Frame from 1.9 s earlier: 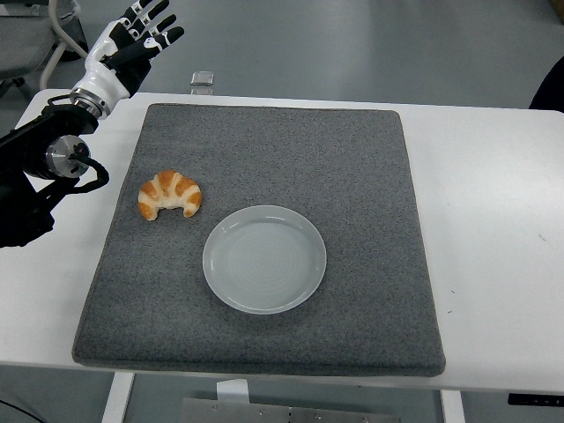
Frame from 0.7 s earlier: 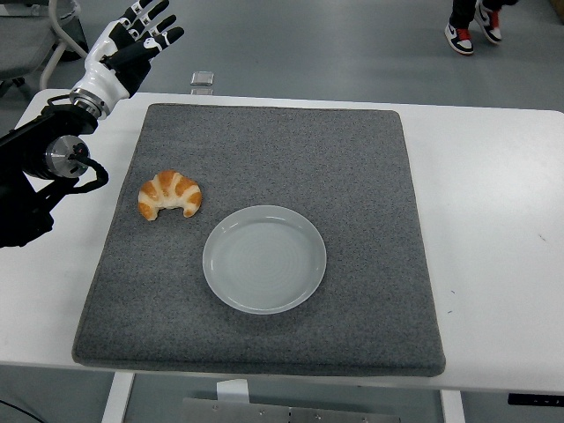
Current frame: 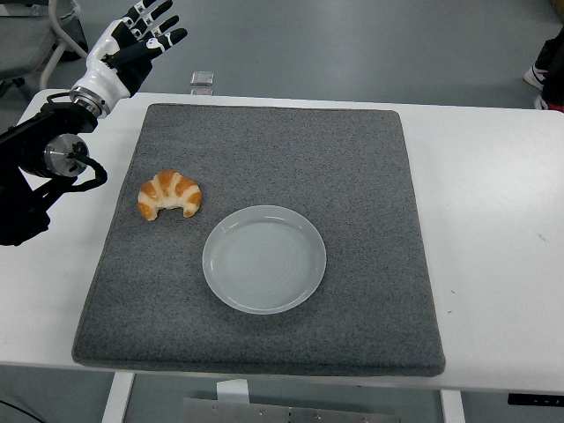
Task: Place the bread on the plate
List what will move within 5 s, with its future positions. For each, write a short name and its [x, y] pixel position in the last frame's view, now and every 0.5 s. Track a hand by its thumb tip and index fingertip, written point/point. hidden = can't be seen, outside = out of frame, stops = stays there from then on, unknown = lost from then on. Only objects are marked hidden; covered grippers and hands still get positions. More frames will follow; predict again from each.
croissant: [170, 192] [170, 192] [170, 192] [170, 192] [170, 192] [170, 192] [170, 192] [171, 189] [167, 183] [132, 128] [126, 37]
left robot hand: [185, 32]/[171, 3] [181, 31]/[173, 3] [171, 84]/[178, 38] [155, 168]/[177, 100] [156, 198]/[179, 136] [171, 210]/[191, 150] [180, 212]/[196, 157] [182, 203]/[196, 169] [178, 195]/[192, 171] [146, 140]/[159, 115] [142, 54]/[156, 24]

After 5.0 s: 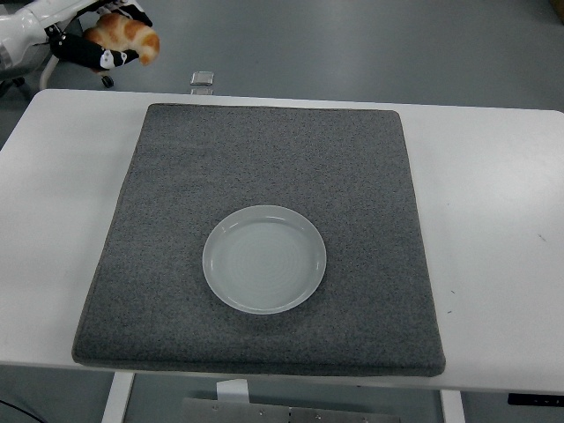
croissant: [122, 38] [222, 24] [255, 141] [278, 224] [279, 247] [275, 251] [274, 246] [274, 244] [274, 243] stops
left robot hand: [137, 55]/[151, 25] [233, 44]/[260, 13] [263, 158]/[291, 136] [285, 238]/[312, 223] [286, 260]/[311, 245] [282, 265]/[307, 247] [279, 263]/[311, 233] [283, 247]/[320, 190] [279, 152]/[304, 70] outside [169, 0]/[150, 0]

